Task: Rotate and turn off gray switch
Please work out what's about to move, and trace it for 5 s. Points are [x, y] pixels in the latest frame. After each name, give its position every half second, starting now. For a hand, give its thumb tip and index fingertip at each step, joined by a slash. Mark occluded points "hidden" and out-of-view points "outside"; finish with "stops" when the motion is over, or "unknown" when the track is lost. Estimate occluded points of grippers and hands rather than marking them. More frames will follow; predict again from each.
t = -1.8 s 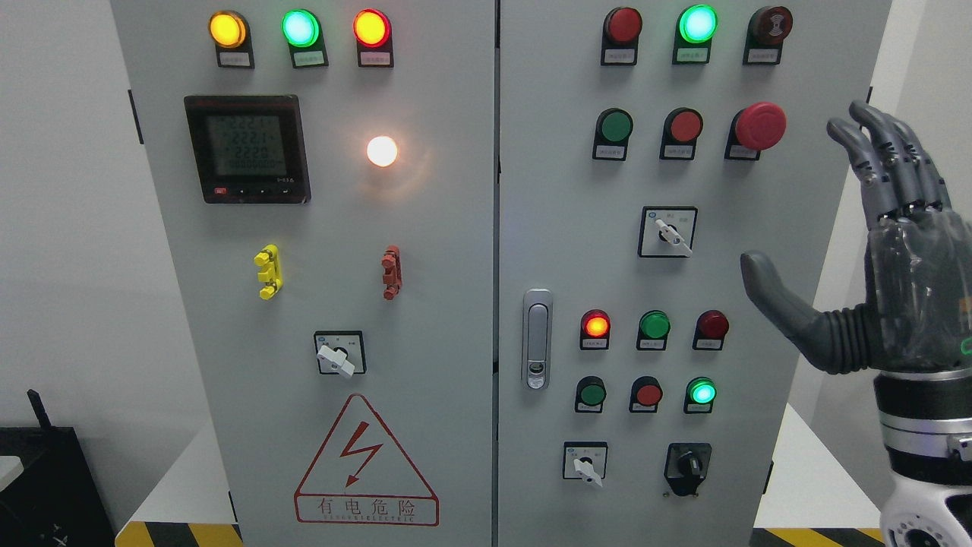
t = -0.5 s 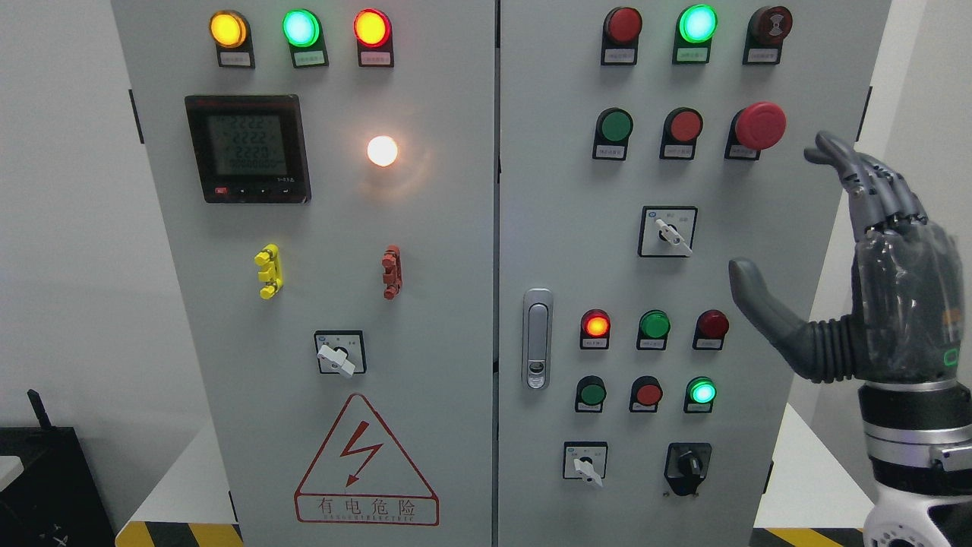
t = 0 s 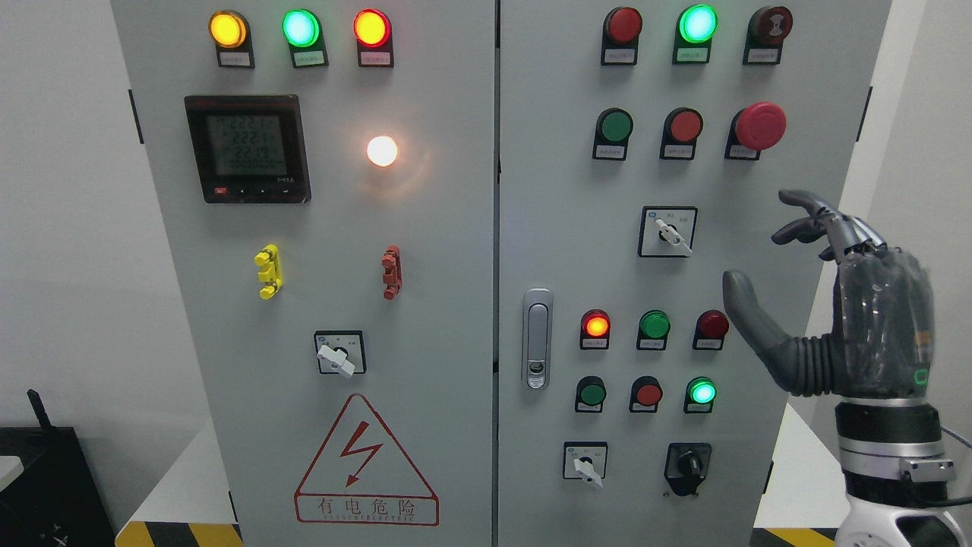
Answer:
gray five-fingered robot hand: [731, 275]/[782, 196] [706, 293]/[750, 247] [686, 286]/[734, 246] [666, 280]/[717, 244] [661, 270]/[712, 239] [659, 259]/[710, 235] [657, 251]/[707, 231] [651, 251]/[702, 234] [646, 250]/[698, 236] [642, 248]/[695, 237] [639, 248]/[691, 240]

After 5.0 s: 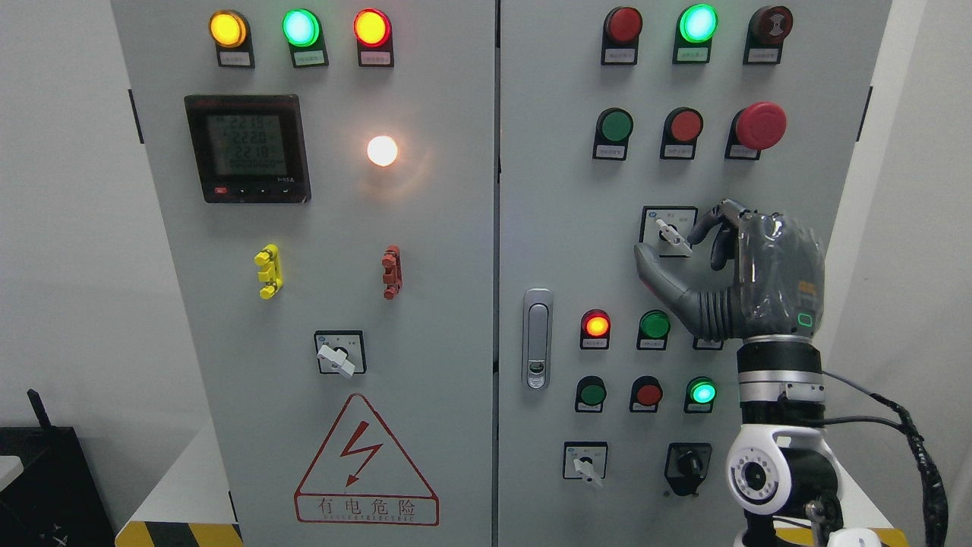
gray five-fingered robot hand: [639, 248]/[691, 240] [645, 239]/[694, 239] [646, 236]/[694, 239] [647, 234]/[693, 240] [651, 230]/[691, 243] [650, 229]/[687, 245] [648, 228]/[681, 248] [646, 226]/[676, 251] [652, 220]/[676, 251] [657, 217]/[680, 251] [663, 217]/[685, 248]

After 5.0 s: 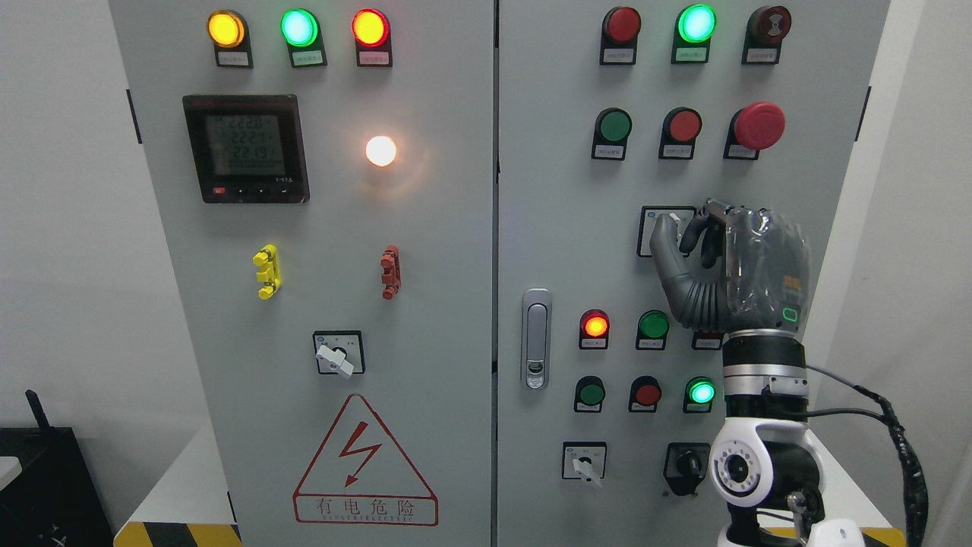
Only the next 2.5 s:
gray five-fingered robot hand: [664, 217]/[685, 248] [661, 217]/[687, 245] [654, 252]/[683, 248] [647, 287]/[680, 252] [643, 329]/[689, 255] [644, 380]/[719, 258]

